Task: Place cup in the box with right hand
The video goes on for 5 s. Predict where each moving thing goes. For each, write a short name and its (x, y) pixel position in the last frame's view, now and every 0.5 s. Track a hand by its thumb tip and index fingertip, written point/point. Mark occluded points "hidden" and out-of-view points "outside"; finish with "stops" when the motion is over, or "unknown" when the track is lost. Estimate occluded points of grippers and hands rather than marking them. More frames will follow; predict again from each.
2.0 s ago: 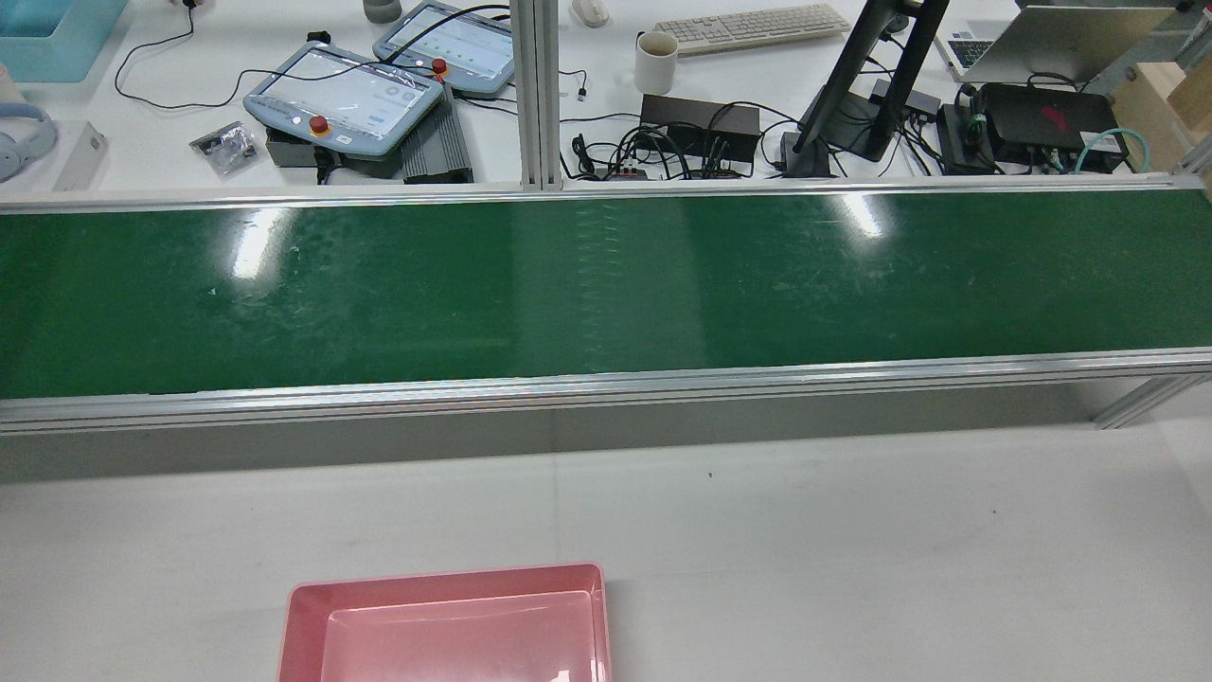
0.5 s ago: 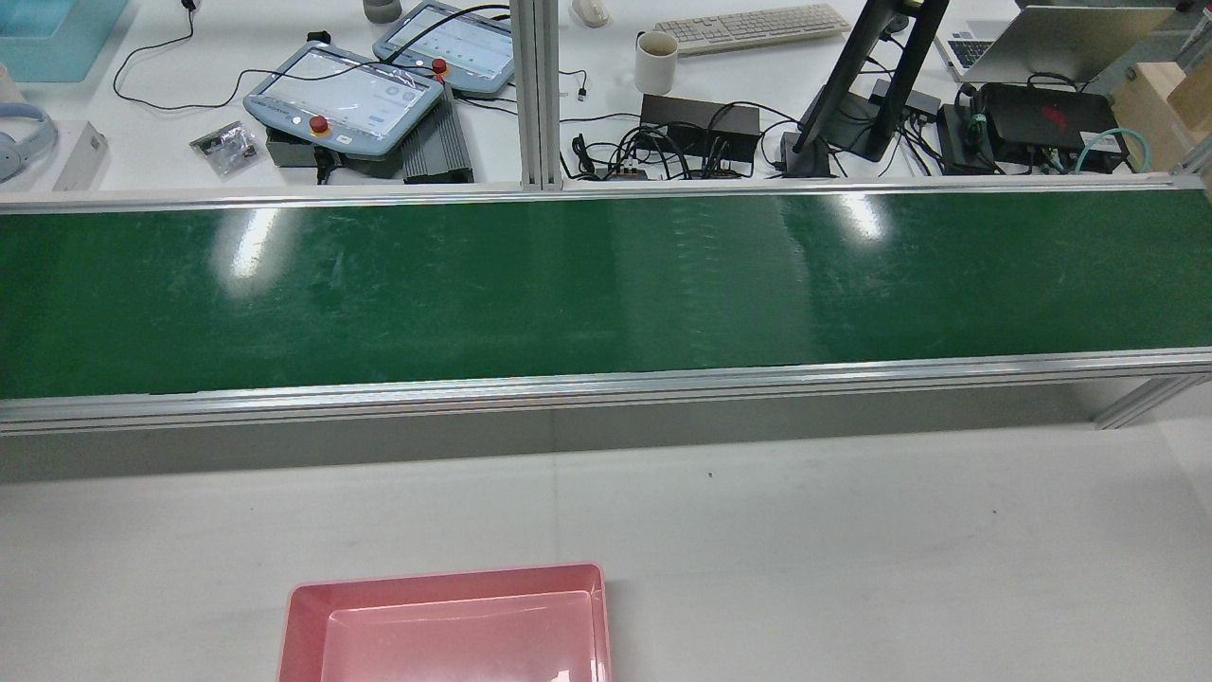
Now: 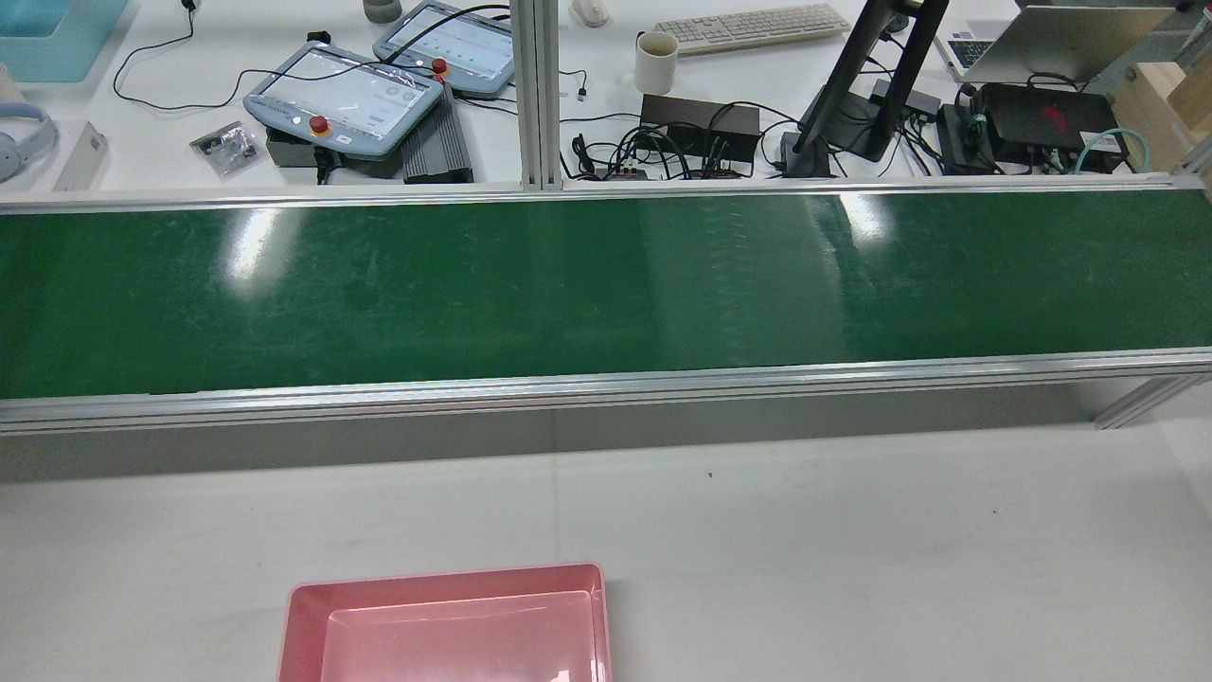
light blue plastic cup: hidden hidden hidden (1, 263) (4, 252) (32, 244) (55, 242) (99, 240) (148, 239) (159, 239) (219, 237)
five-fingered robot hand: outside outside outside (1110, 91)/(1089, 20) (1091, 111)/(1072, 36) (1086, 175)/(1054, 64) (1076, 181)/(1039, 64) (1048, 171)/(1022, 74) (1023, 151)/(1009, 64) (1026, 148)/(1013, 61) (1042, 153)/(1025, 66)

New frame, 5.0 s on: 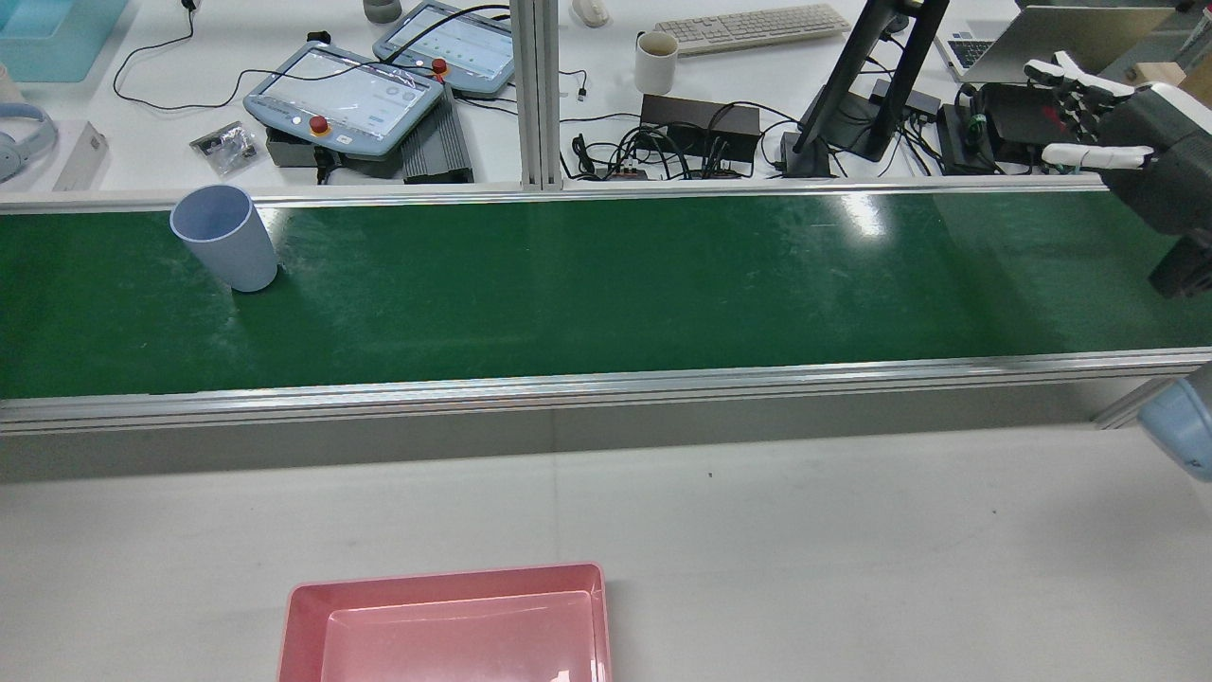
light blue plastic cup: (225, 237) (266, 235) (294, 234) (334, 233) (381, 231) (412, 230) (444, 229) (480, 229) (516, 228) (551, 227) (596, 225)
five-fingered robot hand: (1043, 153)/(1026, 66) (1035, 155)/(1018, 73) (1031, 155)/(1014, 76) (1021, 159)/(1004, 81) (1004, 168)/(985, 88) (985, 177)/(965, 95) (980, 190)/(949, 96) (980, 196)/(943, 95) (978, 197)/(940, 96) (976, 199)/(938, 97) (968, 204)/(934, 104)

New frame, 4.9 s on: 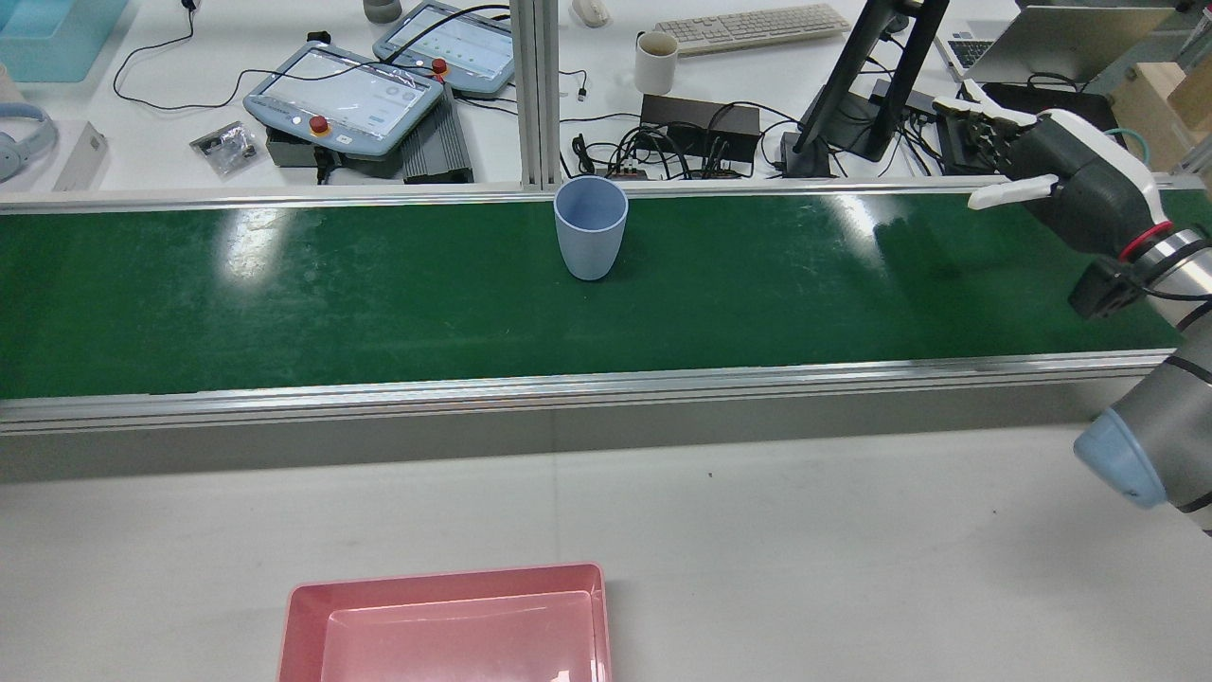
light blue plastic cup: (591, 225) (627, 225) (662, 225) (697, 224) (732, 223) (767, 222) (802, 222) (834, 222) (847, 221) (886, 217) (912, 201)
five-fingered robot hand: (970, 203)/(936, 102) (959, 211)/(923, 112) (948, 217)/(912, 119) (936, 221)/(902, 125) (924, 222)/(892, 133) (911, 223)/(883, 142) (901, 225)/(875, 149) (894, 229)/(869, 153) (893, 228)/(869, 154) (888, 222)/(868, 155) (894, 206)/(871, 144)

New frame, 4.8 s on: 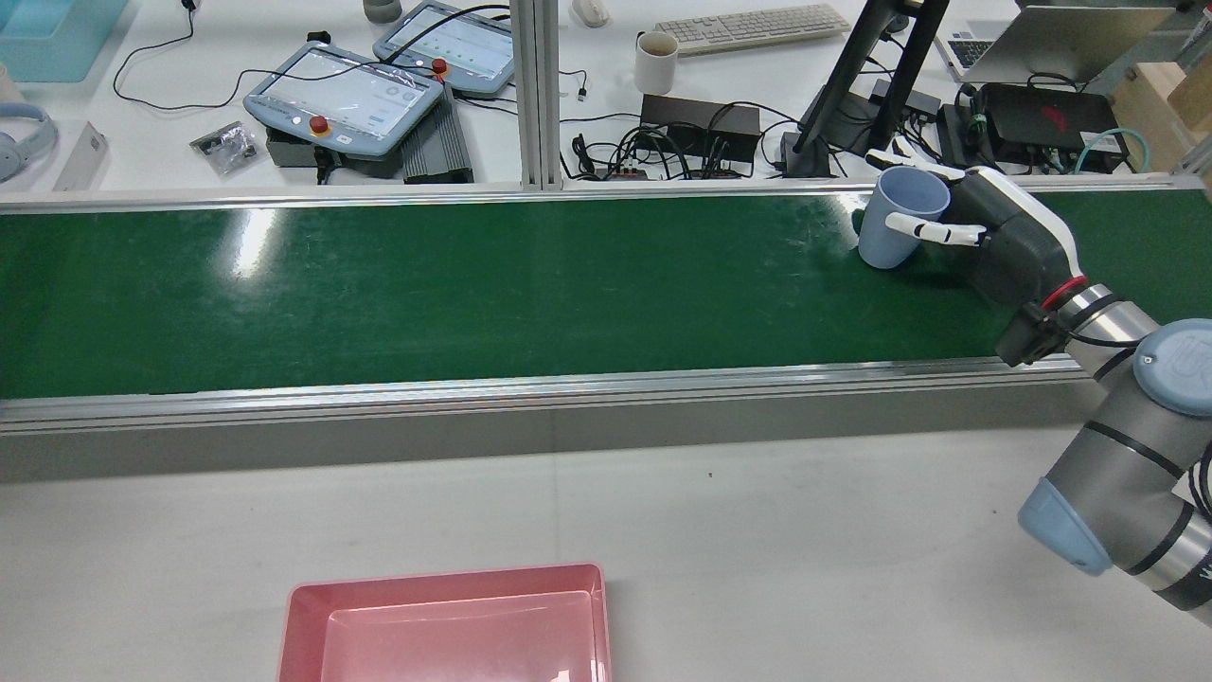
light blue plastic cup: (901, 216) (931, 176) (950, 140) (873, 180) (746, 326) (628, 531) (608, 569) (589, 608) (576, 638) (585, 644) (571, 673)
five-fingered robot hand: (886, 220)/(867, 155) (906, 182)/(876, 126) (918, 150)/(876, 99) (843, 203)/(787, 134) (722, 376)/(649, 285) (618, 612)/(520, 505) (628, 638)/(507, 534) (637, 663)/(493, 562) (646, 680)/(485, 585) (653, 680)/(490, 591) (645, 680)/(492, 593)

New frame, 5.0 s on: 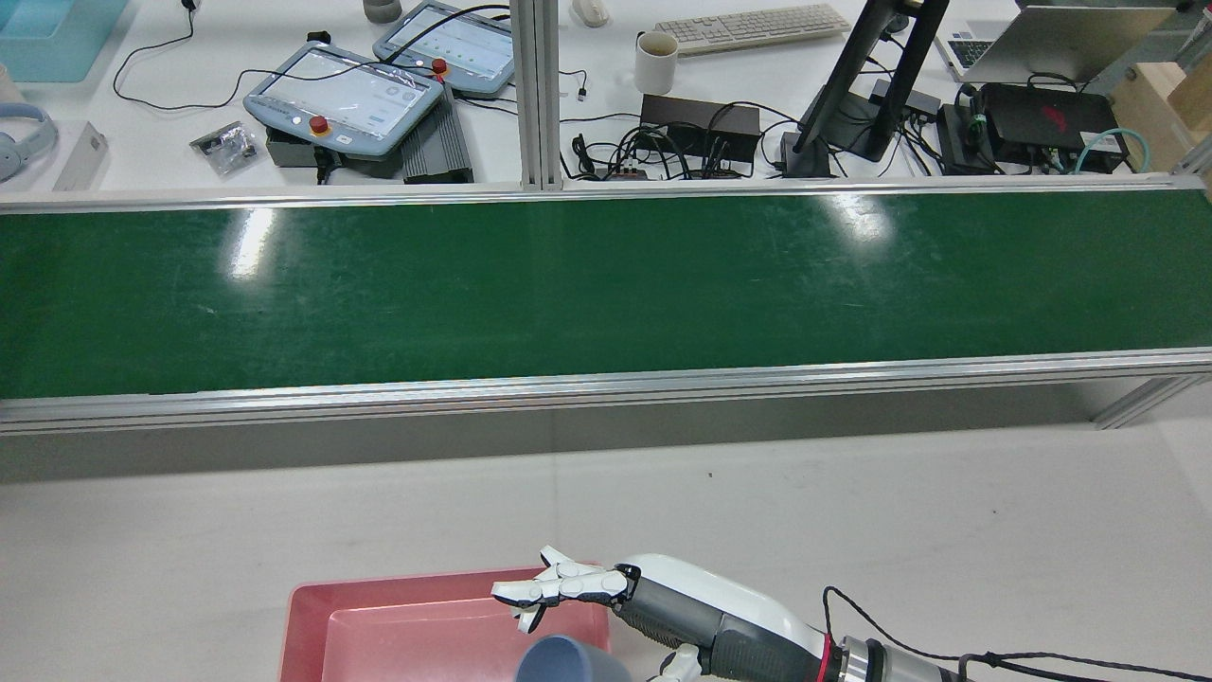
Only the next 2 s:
light blue plastic cup: (570, 676) (489, 645) (454, 637) stops
five-fingered robot hand: (644, 680)/(492, 593) (672, 604)/(522, 480) (809, 368)/(687, 263) (986, 142)/(922, 69) (1053, 108)/(1028, 38)

